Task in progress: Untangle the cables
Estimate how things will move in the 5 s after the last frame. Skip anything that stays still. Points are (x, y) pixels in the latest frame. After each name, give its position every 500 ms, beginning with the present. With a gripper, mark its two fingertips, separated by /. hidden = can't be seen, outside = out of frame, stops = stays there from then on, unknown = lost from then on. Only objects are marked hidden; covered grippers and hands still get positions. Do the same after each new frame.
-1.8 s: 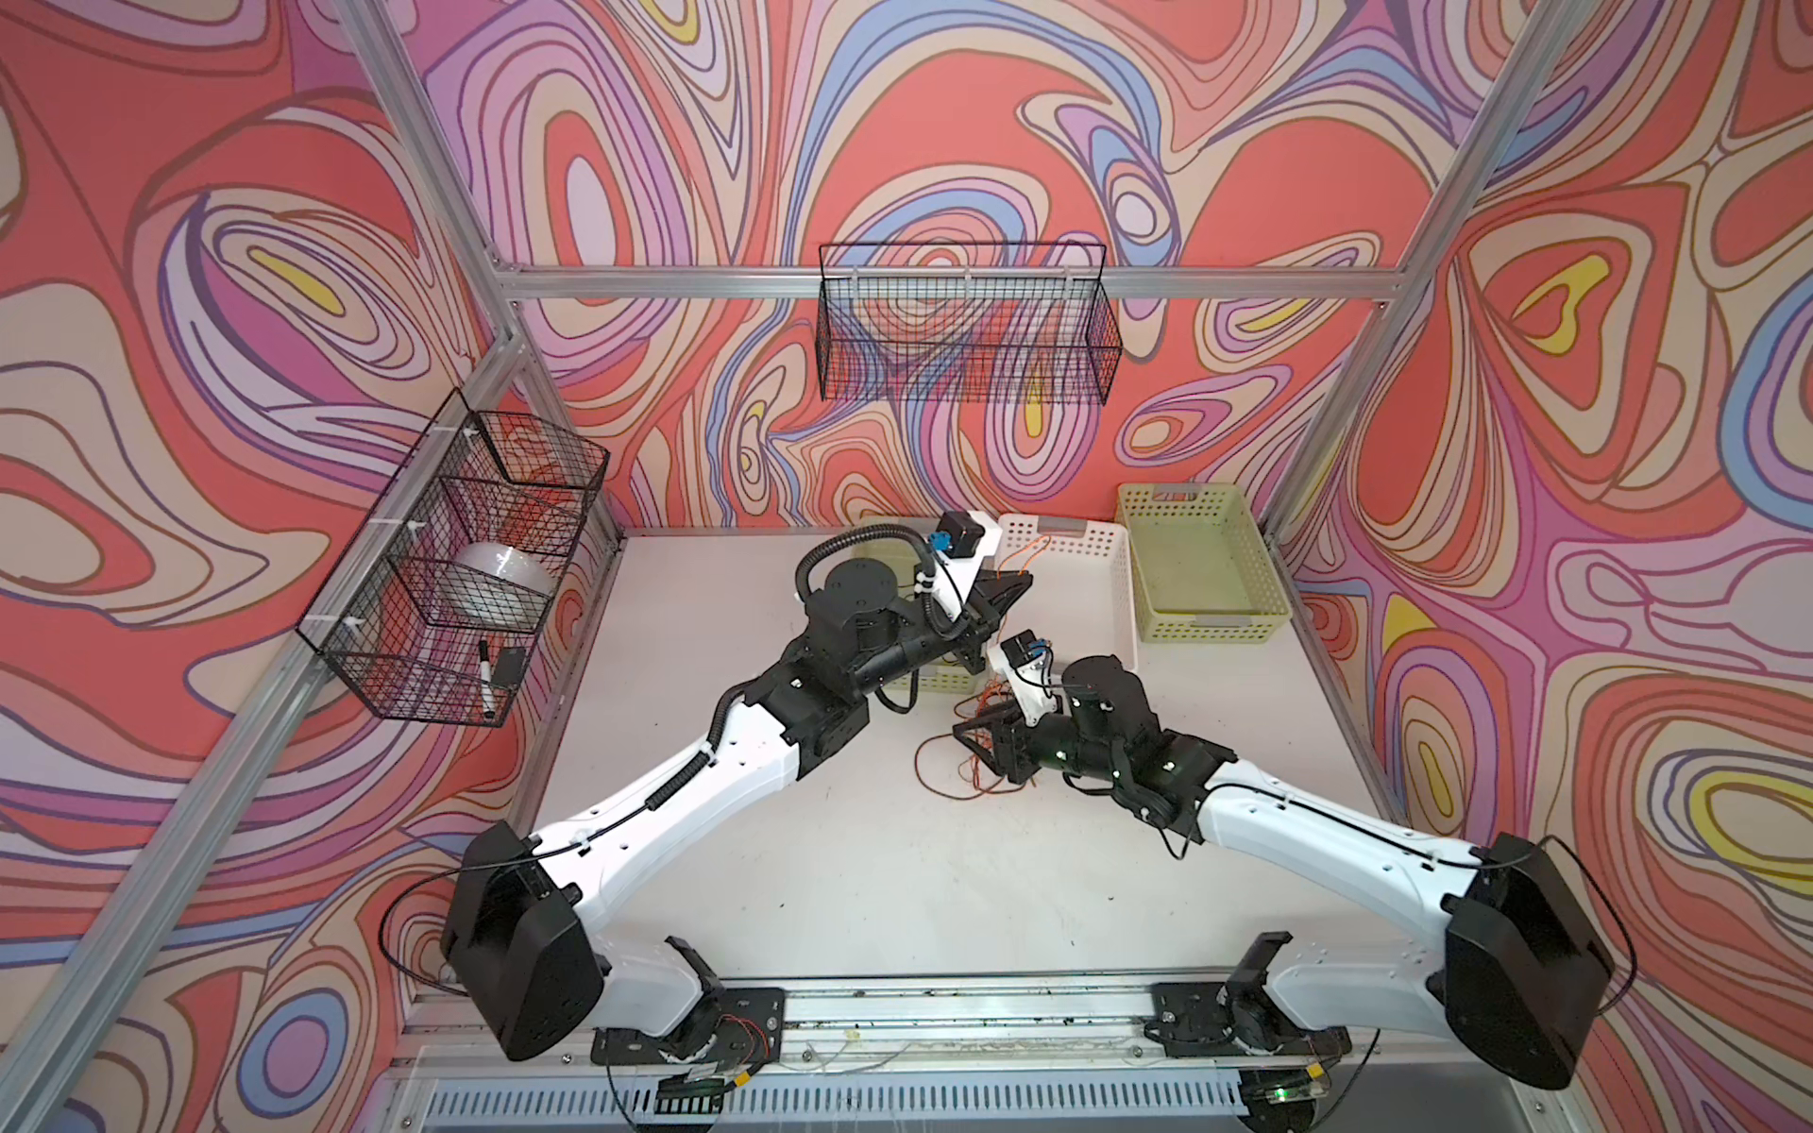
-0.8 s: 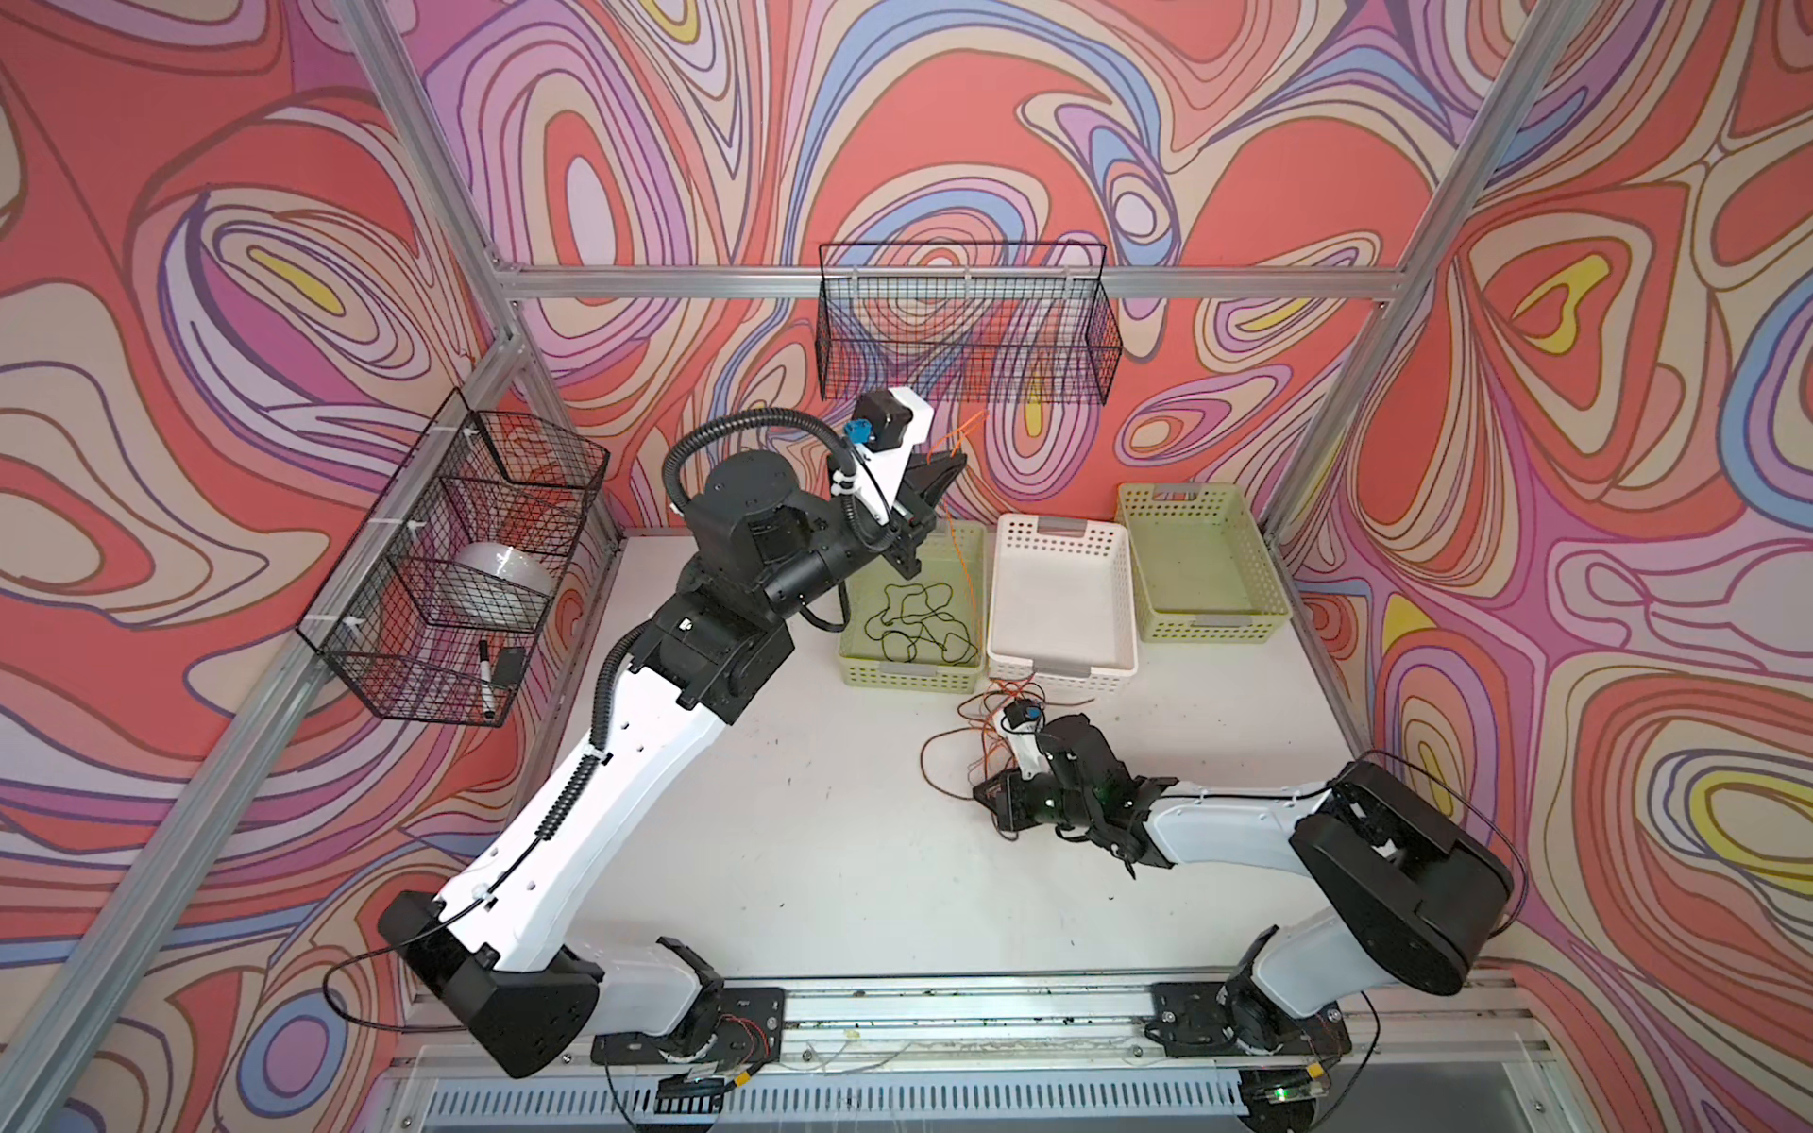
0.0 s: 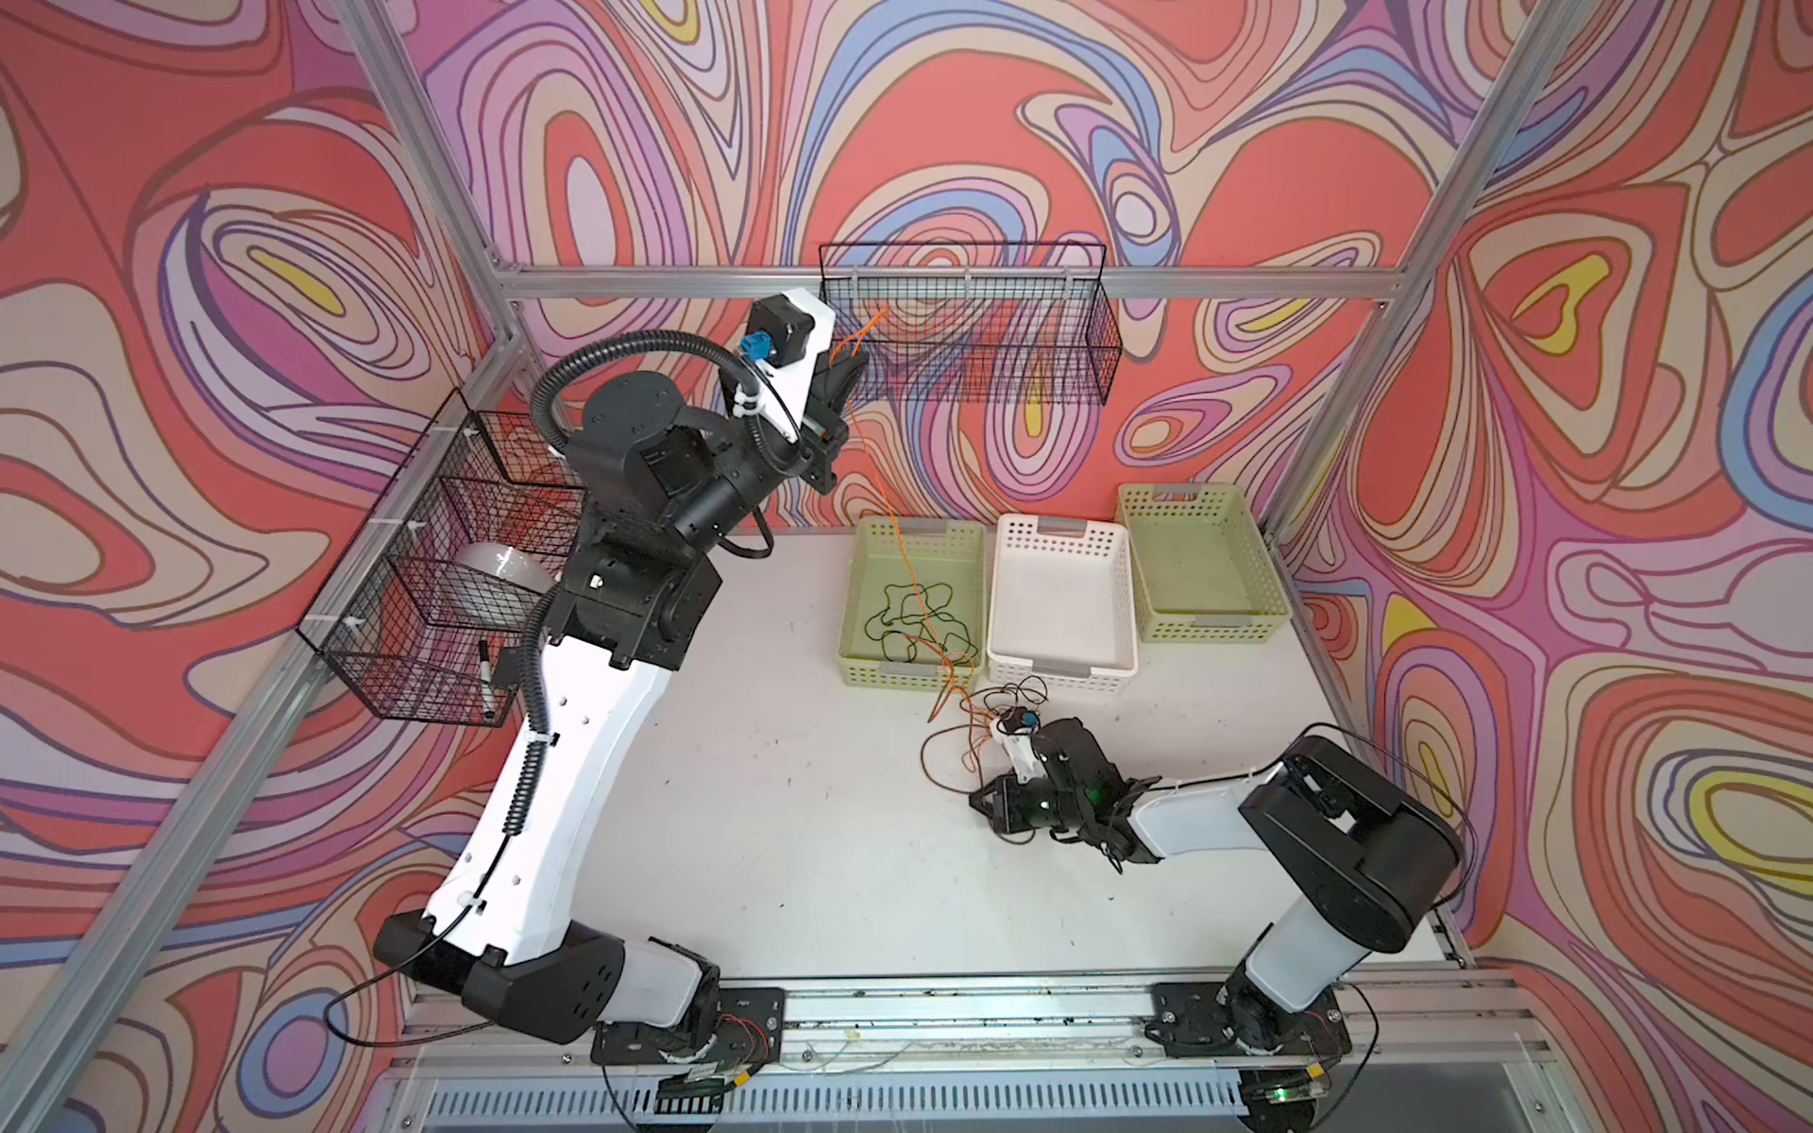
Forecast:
thin orange cable: (912, 566) (867, 552) (887, 600) (879, 687) (871, 744) (856, 742) (853, 744) (842, 737) (841, 736) (846, 732) (867, 708)
red cable: (1000, 753) (1000, 753) (1009, 748) (996, 752) (974, 759) (962, 764) (960, 765) (960, 765) (961, 765) (965, 763) (977, 753)
orange cable: (980, 736) (980, 736) (1000, 736) (988, 745) (977, 756) (972, 761) (978, 764) (980, 765) (982, 765) (991, 765) (1020, 765)
robot's left gripper: (862, 354)/(863, 355) (771, 315)/(773, 315) (747, 388)/(749, 388) (766, 599)/(767, 599) (774, 634)/(790, 635) (730, 624)/(796, 626) (819, 688)/(856, 722) (858, 770)/(865, 816) (867, 738)/(870, 787) (879, 749)/(879, 750) (856, 679)/(857, 680)
robot's right gripper: (973, 801)/(973, 801) (972, 794)/(972, 794) (1013, 772)/(1013, 772) (1030, 757)/(1030, 757) (998, 757)/(1024, 747) (961, 768)/(981, 754) (944, 768)/(959, 758) (953, 766)/(954, 766) (953, 768)/(953, 768) (964, 774)/(964, 774) (980, 770)/(980, 770)

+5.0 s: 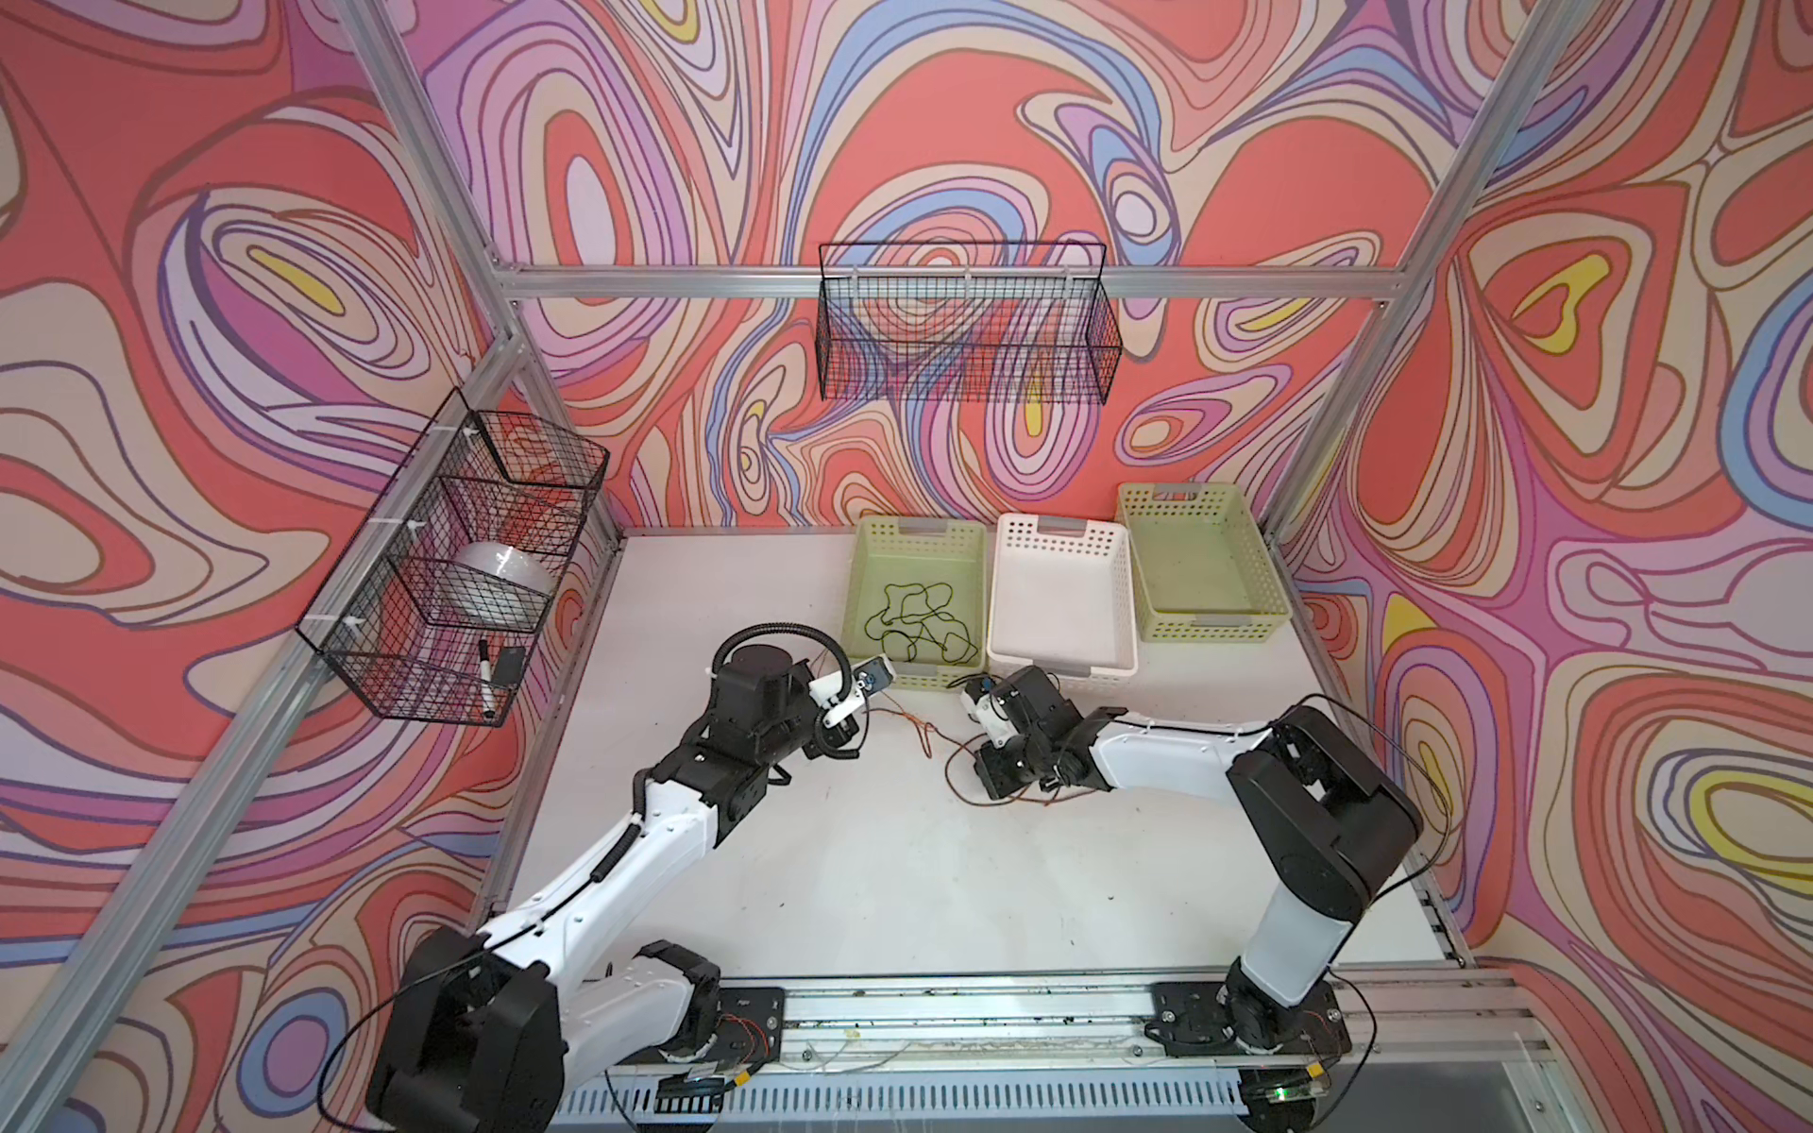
thin orange cable: (867, 708) (833, 683) (788, 680) (788, 673) (836, 670) (883, 688) (888, 679) (890, 662) (907, 629) (931, 606) (943, 599)
robot's left gripper: (856, 679)/(857, 680) (794, 628)/(794, 629) (798, 599)/(799, 599) (811, 556)/(812, 557) (876, 570)/(877, 571) (919, 584)/(920, 585) (930, 577)/(930, 579) (927, 523)/(928, 524) (931, 436)/(932, 437) (956, 416)/(956, 417) (962, 414)/(963, 415)
robot's right gripper: (980, 770)/(980, 770) (980, 767)/(980, 767) (998, 771)/(998, 771) (984, 755)/(1001, 746) (958, 672)/(983, 654) (946, 638)/(973, 622) (959, 632)/(959, 632) (990, 671)/(990, 671) (989, 692)/(1012, 685) (945, 629)/(969, 613) (929, 617)/(929, 617)

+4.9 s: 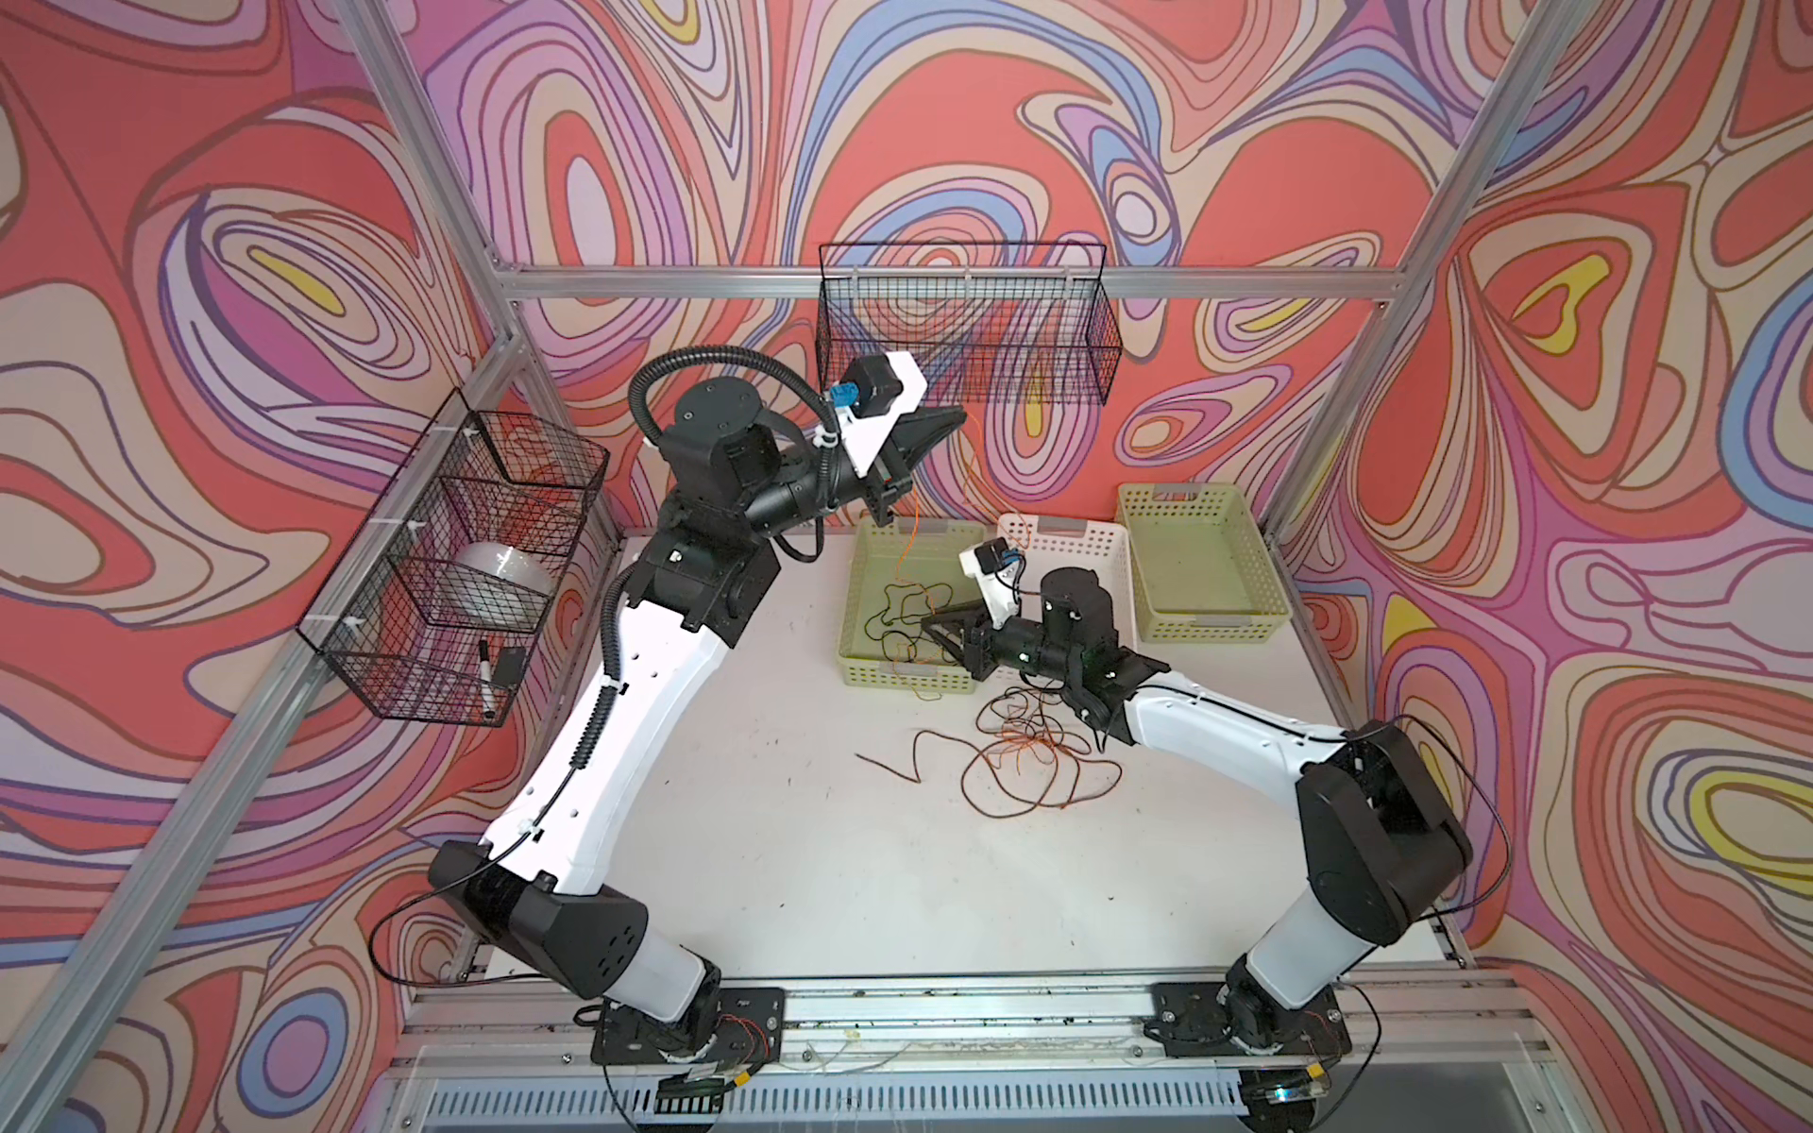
thin orange cable: (941, 603) (951, 583) (972, 566) (1009, 541) (1065, 501) (1073, 487) (1075, 489) (1055, 555) (1038, 602) stops
robot's left gripper: (963, 414)/(964, 415) (916, 432)/(917, 432) (870, 483)/(877, 487) (869, 539)/(899, 553) (875, 574)/(909, 597) (905, 595)/(939, 625) (936, 621)/(968, 651) (927, 611)/(961, 645) (904, 635)/(938, 671) (893, 705)/(924, 739) (898, 731)/(931, 752)
robot's right gripper: (923, 621)/(931, 616) (975, 604)/(975, 604) (1042, 526)/(1042, 526) (1092, 437)/(1092, 437) (1136, 321)/(1136, 321) (1133, 262)/(1133, 262) (1150, 219)/(1150, 219) (1096, 401)/(1096, 401) (1050, 519)/(1052, 519) (1039, 548)/(1077, 547) (999, 623)/(1039, 609)

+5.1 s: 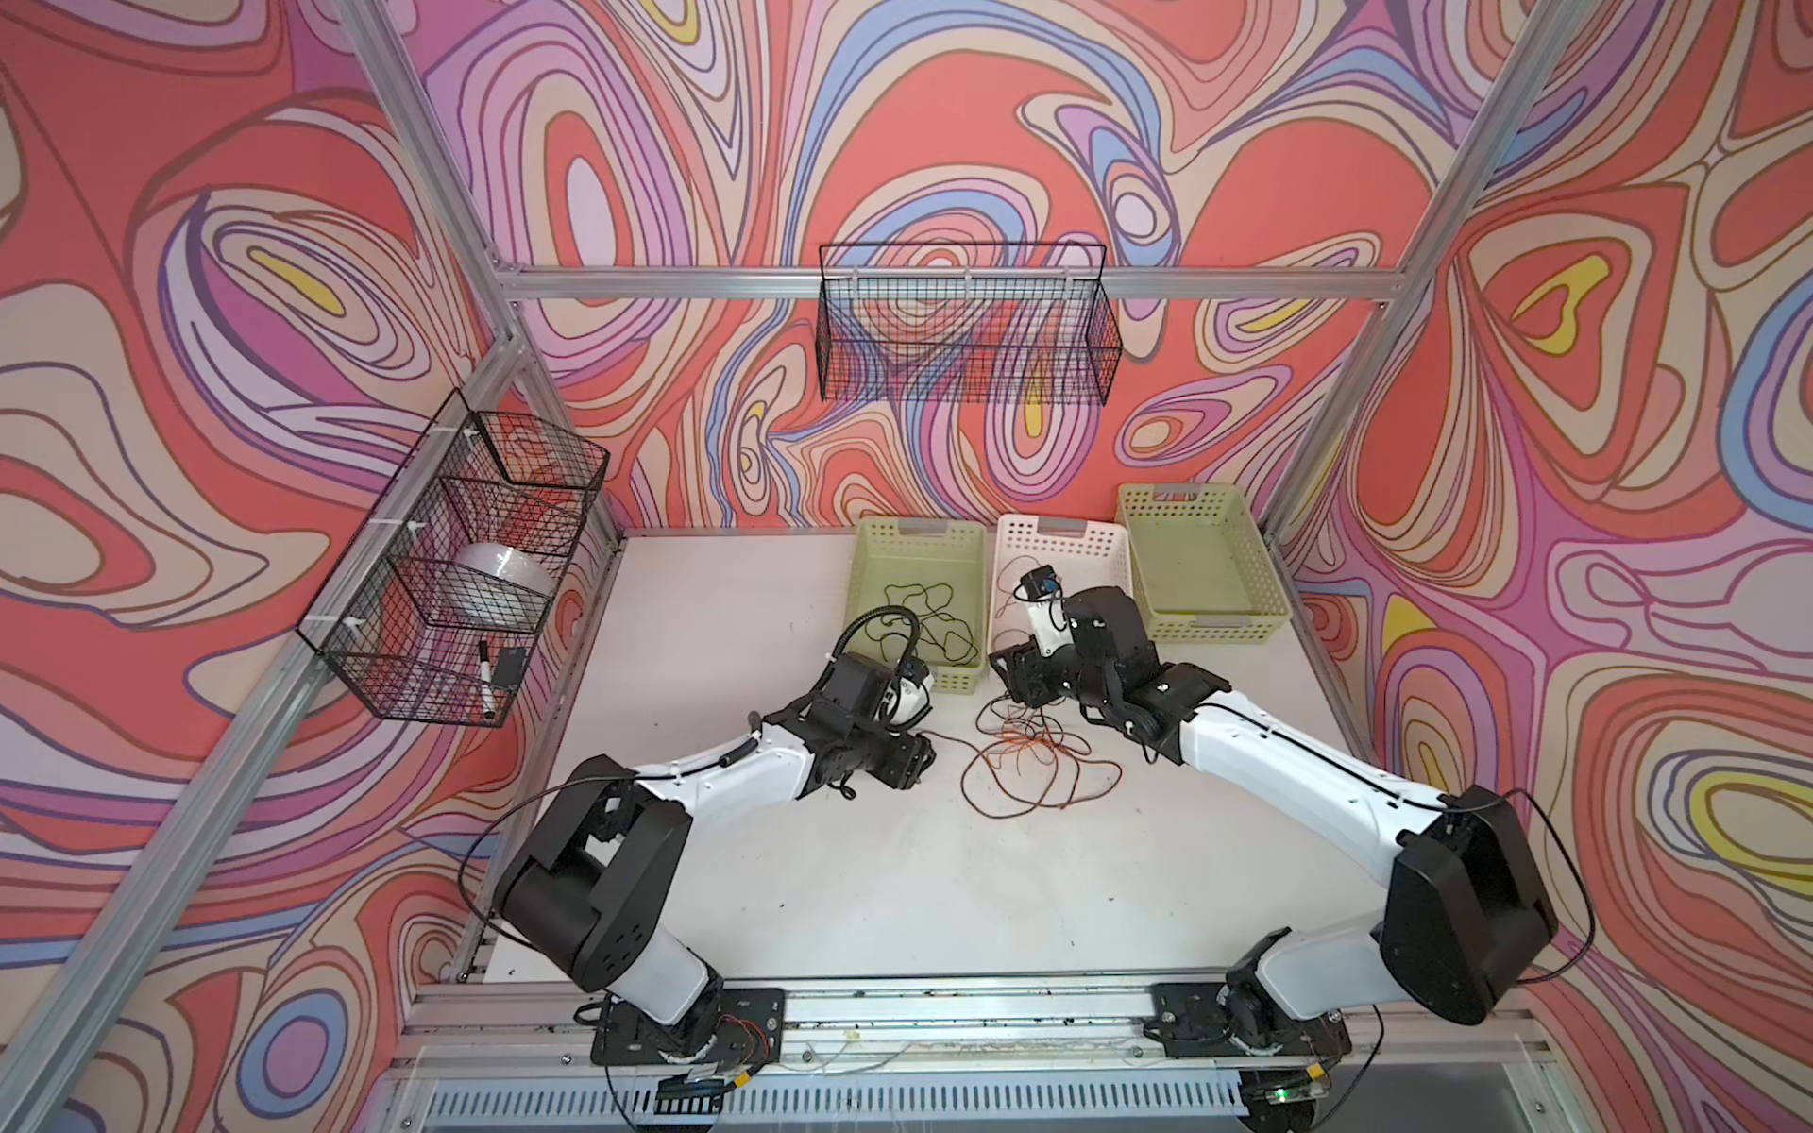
red cable: (980, 762) (997, 753) (1000, 738) (987, 696) (965, 638) (956, 555) (962, 546) (970, 556) (1001, 580) (1069, 525) (1138, 501)
red cable: (1014, 776) (1014, 776) (1009, 776) (981, 770) (948, 757) stops
orange cable: (1031, 759) (1031, 759) (1031, 759) (1018, 759) (990, 754) stops
robot's left gripper: (901, 739)/(933, 758) (921, 746)/(922, 747) (924, 690)/(925, 691) (930, 595)/(932, 597) (911, 518)/(913, 520) (918, 432)/(920, 433) (937, 447)/(938, 449) (956, 456)/(958, 458) (934, 512)/(935, 514) (937, 573)/(962, 590) (926, 612)/(955, 631)
robot's right gripper: (993, 657)/(1029, 642) (985, 698)/(1017, 681) (946, 697)/(971, 680) (945, 695)/(952, 692) (951, 726)/(962, 721) (976, 763)/(998, 755) (971, 666)/(999, 643) (960, 640)/(963, 637) (1001, 595)/(1001, 595) (1093, 476)/(1093, 476) (1180, 428)/(1180, 428)

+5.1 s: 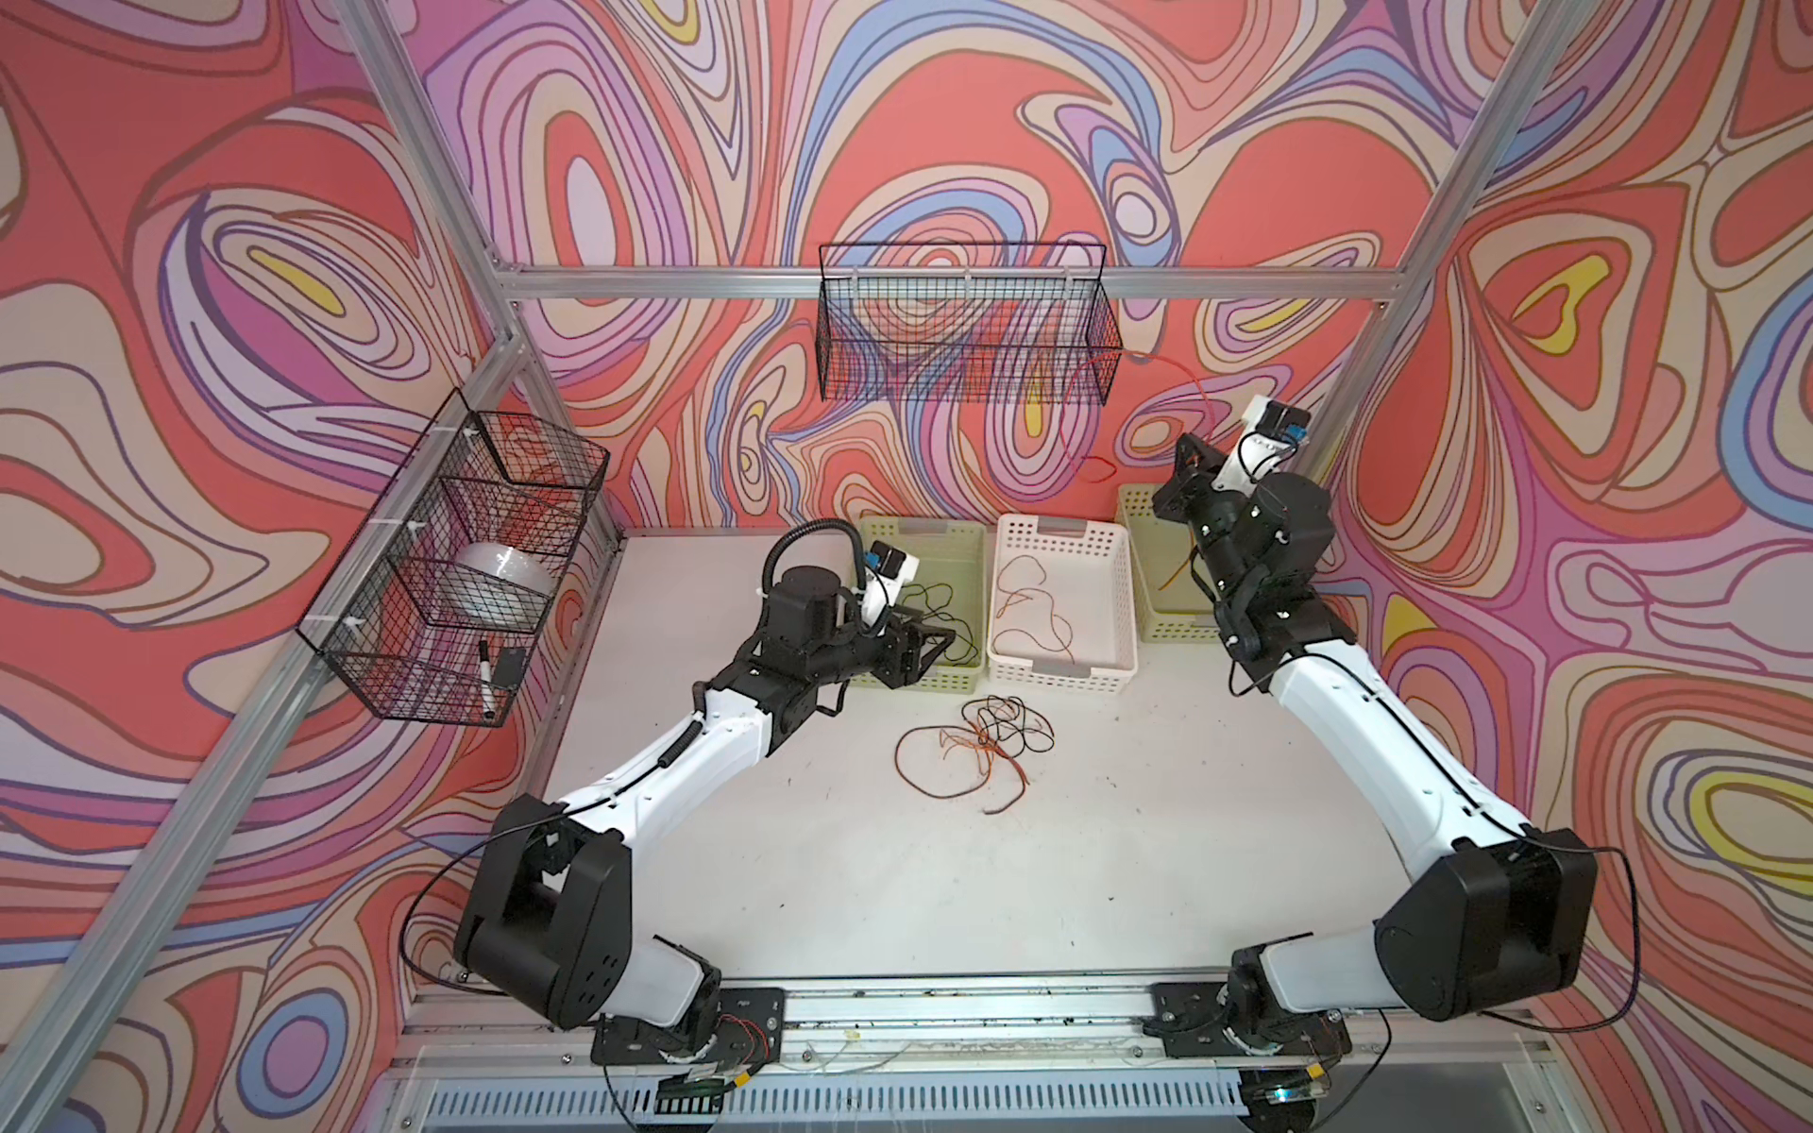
red cable: (1147, 499) (1192, 473) (1217, 476) (1228, 499) (1212, 548) stops
red cable: (946, 759) (946, 759) (946, 759) (946, 759) (946, 759) (946, 759) (946, 759) (947, 759) (949, 759) (959, 753) (983, 743)
robot's left gripper: (924, 616)/(953, 635) (925, 627)/(953, 644) (933, 643)/(962, 660) (927, 667)/(957, 685) (914, 691)/(946, 711) (928, 717)/(956, 739) (934, 716)/(956, 735) (912, 699)/(937, 720) (925, 706)/(949, 733) (945, 700)/(973, 727) (962, 694)/(982, 711)
robot's right gripper: (1182, 437)/(1182, 437) (1228, 482)/(1228, 482) (1255, 491)/(1255, 491) (1238, 509)/(1240, 511) (1203, 521)/(1242, 546) (1183, 561)/(1232, 581) (1080, 670)/(1104, 671) (991, 755)/(1020, 742) (1011, 749)/(1011, 749) (999, 717)/(999, 717) (1005, 658)/(1005, 658)

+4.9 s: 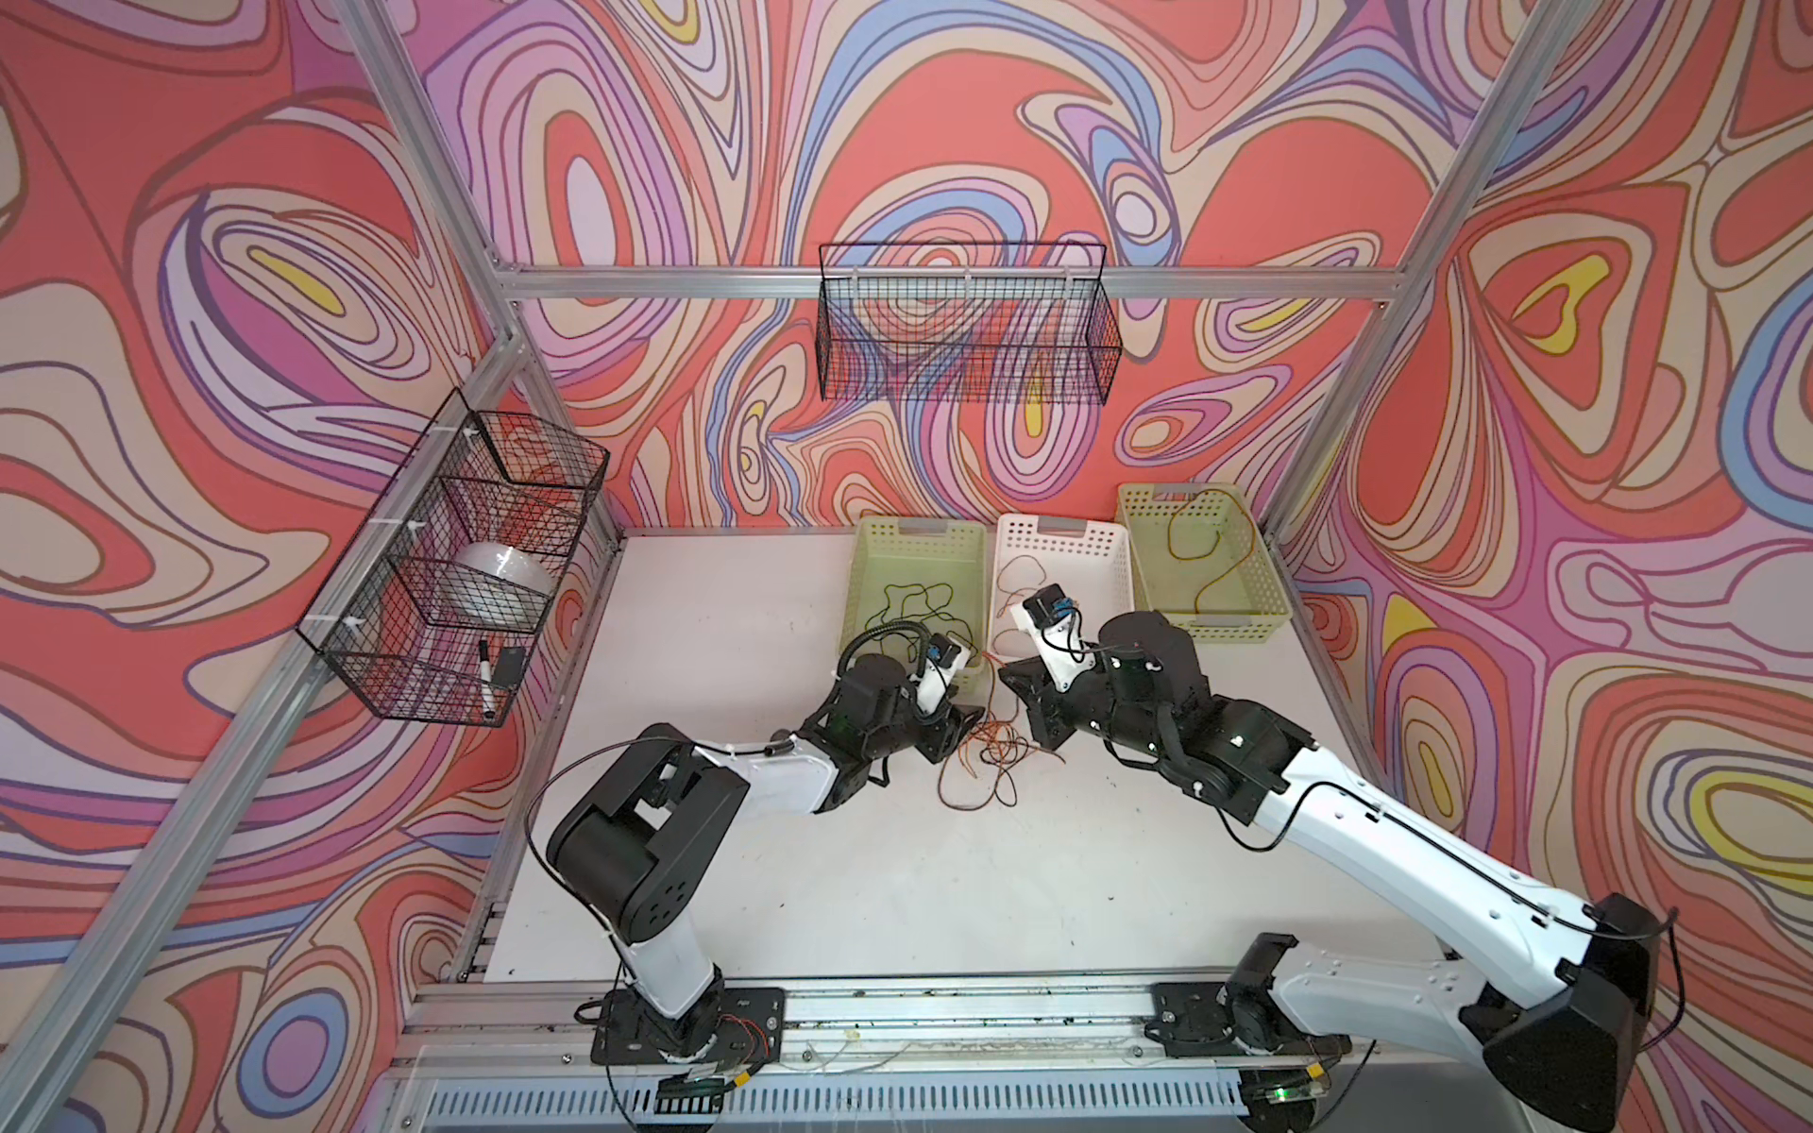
red cable: (977, 753) (1006, 700) (987, 731) (994, 717) (1010, 684) (1004, 662) (992, 631) (970, 566) (957, 566) (916, 580) (873, 615)
orange cable: (992, 742) (997, 717) (976, 751) (978, 734) (978, 733) (992, 754) (1005, 773) (1000, 781) stops
robot's left gripper: (960, 692)/(983, 712) (942, 712)/(967, 735) (960, 616)/(993, 653) (1017, 615)/(1018, 617) (1030, 597)/(1031, 598) (1021, 548)/(1022, 550) (985, 464)/(986, 465) (954, 337)/(956, 339) (920, 337)/(922, 338) (876, 425)/(878, 426) (793, 477)/(795, 478)
robot's right gripper: (1002, 672)/(1002, 672) (1027, 612)/(1027, 612) (1003, 651)/(1003, 651) (1012, 674)/(1030, 661) (996, 658)/(1013, 652) (993, 703)/(997, 702) (992, 740)/(999, 738) (992, 760)/(1001, 758) (988, 759)/(1015, 752) (954, 723)/(982, 711) (962, 709)/(962, 709)

